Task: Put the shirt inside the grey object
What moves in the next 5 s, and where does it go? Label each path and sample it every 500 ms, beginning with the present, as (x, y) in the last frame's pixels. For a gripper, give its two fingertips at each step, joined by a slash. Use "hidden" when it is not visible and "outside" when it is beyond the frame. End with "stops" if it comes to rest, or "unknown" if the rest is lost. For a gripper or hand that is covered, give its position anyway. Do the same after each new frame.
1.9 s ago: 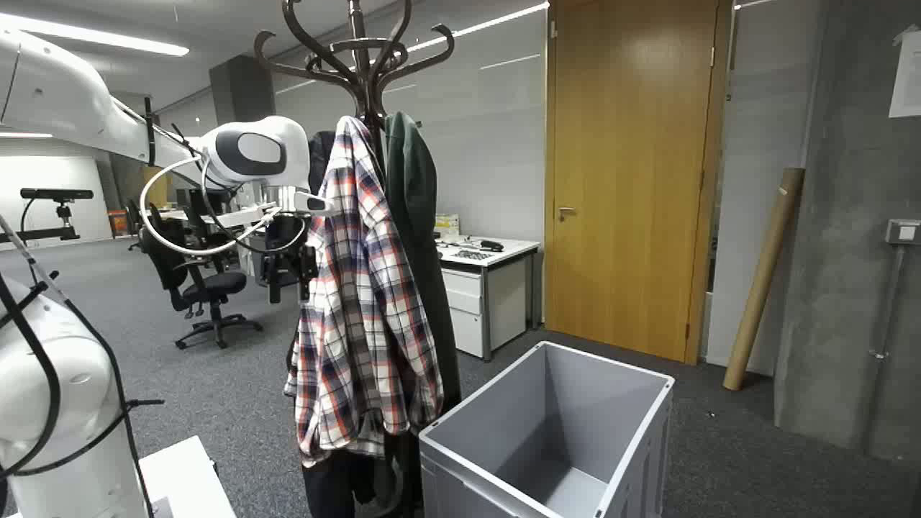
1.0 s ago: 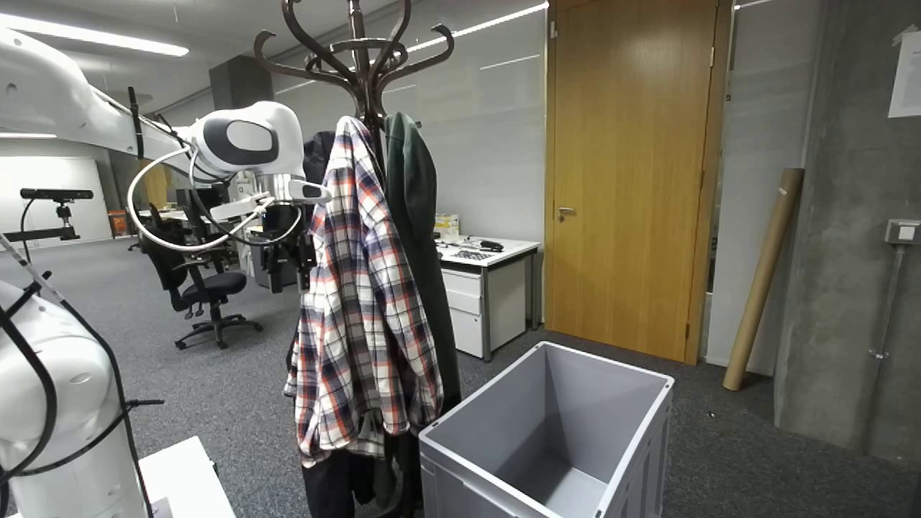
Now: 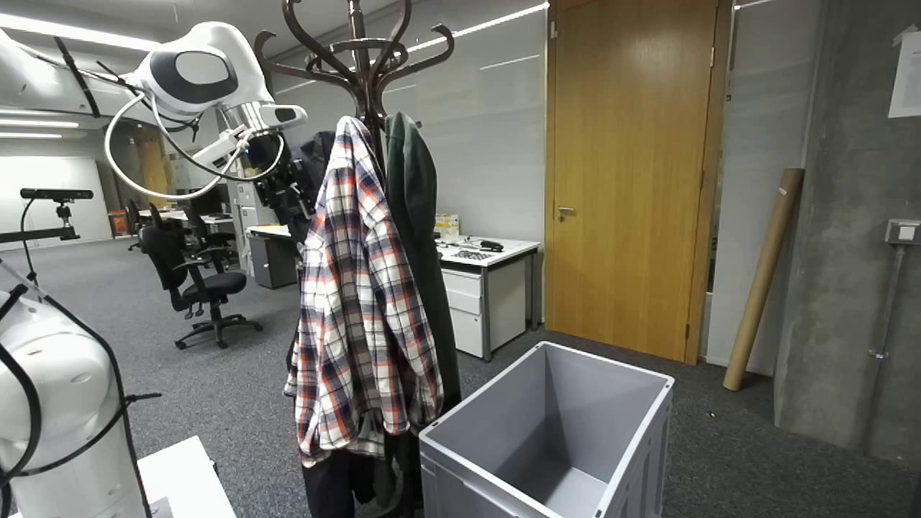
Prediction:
gripper: (313, 218)/(288, 225) (324, 187)/(299, 196) (331, 173)/(305, 185) (334, 172)/(308, 184) (344, 147)/(318, 160) (345, 141)/(316, 151) (341, 140)/(309, 148) (340, 137)/(308, 146) (344, 127)/(312, 137) (349, 114)/(318, 124) (356, 118)/(324, 126)

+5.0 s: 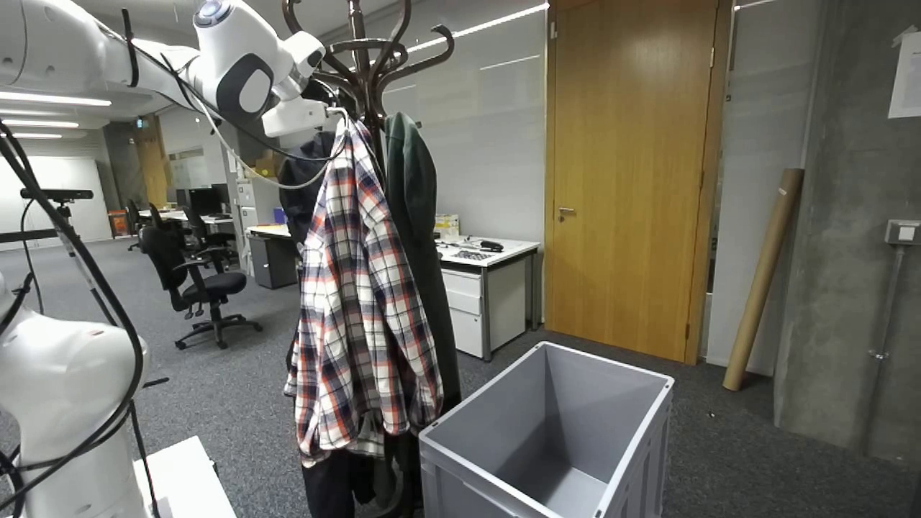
plaid shirt: (363, 305) (363, 305) (363, 305) (363, 305) (362, 305) (361, 303) (358, 301) (358, 293) (364, 282) (372, 271) (386, 260)
gripper: (356, 118)/(324, 126) (363, 120)/(331, 126) (364, 126)/(332, 132) (357, 129)/(343, 132) (354, 129)/(344, 132) (352, 127)/(342, 131) (351, 120)/(341, 123) (353, 114)/(344, 118) (364, 94)/(354, 98) (376, 78)/(367, 84) (397, 60)/(388, 66)

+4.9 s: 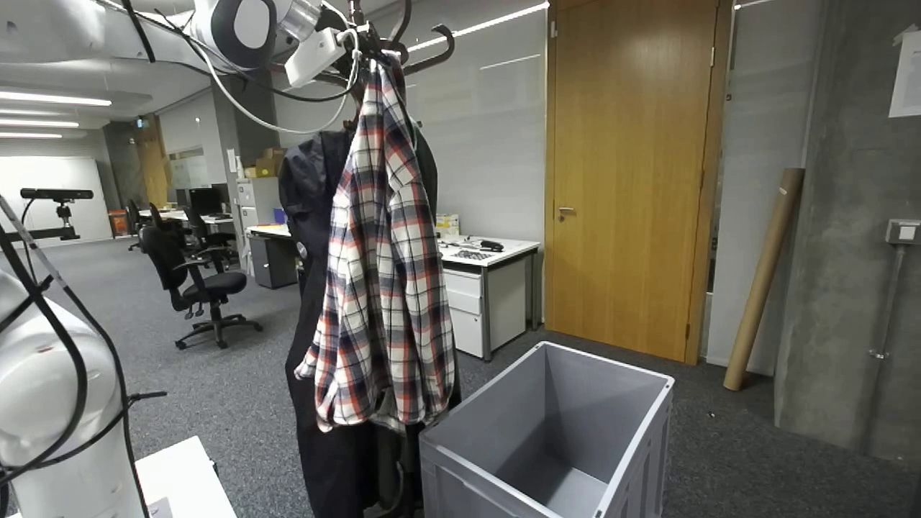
plaid shirt: (380, 263) (404, 251) (439, 258) (451, 260) (456, 247) (462, 246) (464, 256) (448, 242) (456, 254) (469, 268) (495, 278)
gripper: (391, 65)/(382, 71) (415, 47)/(407, 54) (440, 30)/(431, 39) (457, 35)/(448, 44) (465, 19)/(456, 29) outside outside outside outside (482, 13)/(473, 24) (517, 32)/(508, 42)

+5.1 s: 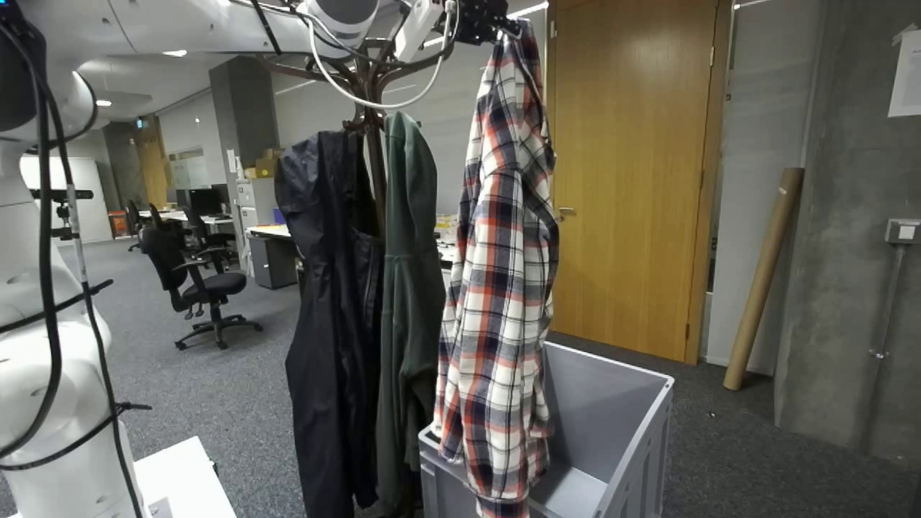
plaid shirt: (498, 279) (519, 283) (521, 288) (525, 257) (525, 244) (524, 258) (529, 275) (528, 292) (525, 306) (521, 309) (525, 328)
gripper: (520, 33)/(511, 42) (537, 43)/(527, 50) (540, 56)/(530, 62) (529, 41)/(519, 48) (525, 37)/(514, 43) (533, 55)/(522, 60) (537, 76)/(526, 81) (539, 93)/(528, 97) (534, 102)/(523, 106) (533, 102)/(521, 106) (537, 129)/(525, 133)

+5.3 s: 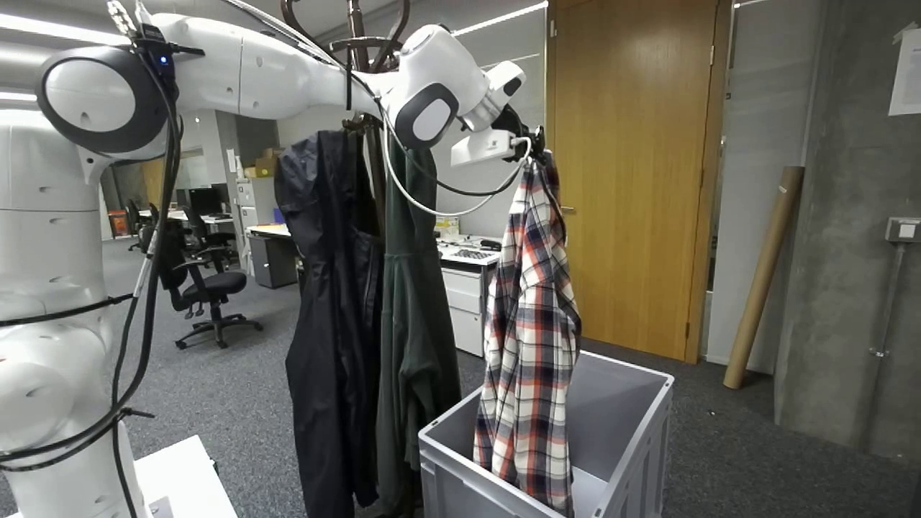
plaid shirt: (530, 347) (546, 367) (552, 382) (545, 390) (545, 396) (538, 418) (531, 433) (526, 440) (521, 449) (515, 458) (512, 464)
gripper: (544, 165)/(533, 168) (557, 199)/(546, 201) (559, 235)/(549, 236) (555, 251)/(544, 252) (554, 257)/(543, 257) (546, 299)/(535, 298) (541, 321)/(530, 319) (535, 339)/(523, 336) (526, 356)/(515, 352) (518, 371)/(507, 367) (512, 380)/(501, 376)

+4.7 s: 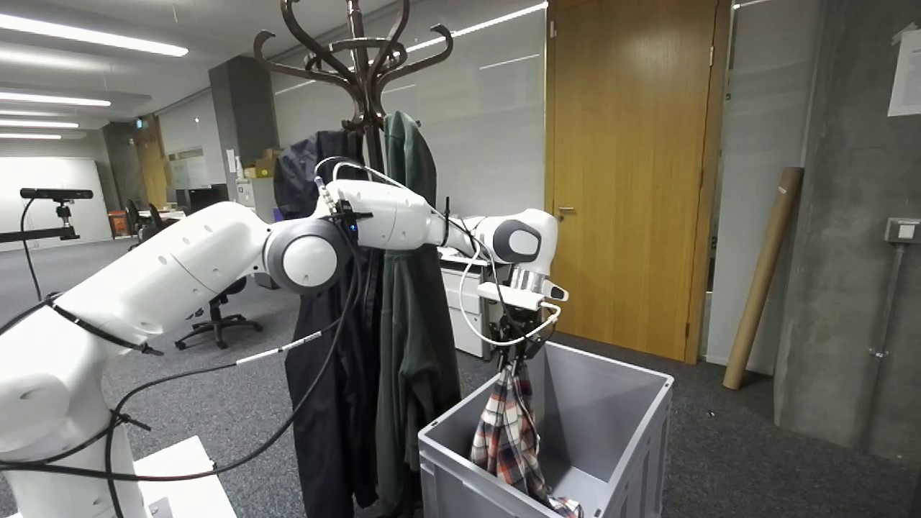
plaid shirt: (512, 462) (512, 465) (512, 468) (520, 472) (525, 475) (527, 478) (539, 495) (545, 507) stops
gripper: (514, 376)/(503, 372) (512, 380)/(501, 376) (515, 389)/(504, 385) (531, 397)/(520, 393) (533, 402)/(523, 398) (532, 407)/(522, 403) (543, 400)/(516, 391) (554, 375)/(519, 367) (567, 350)/(532, 344) (583, 322)/(548, 319) (587, 289)/(551, 288)

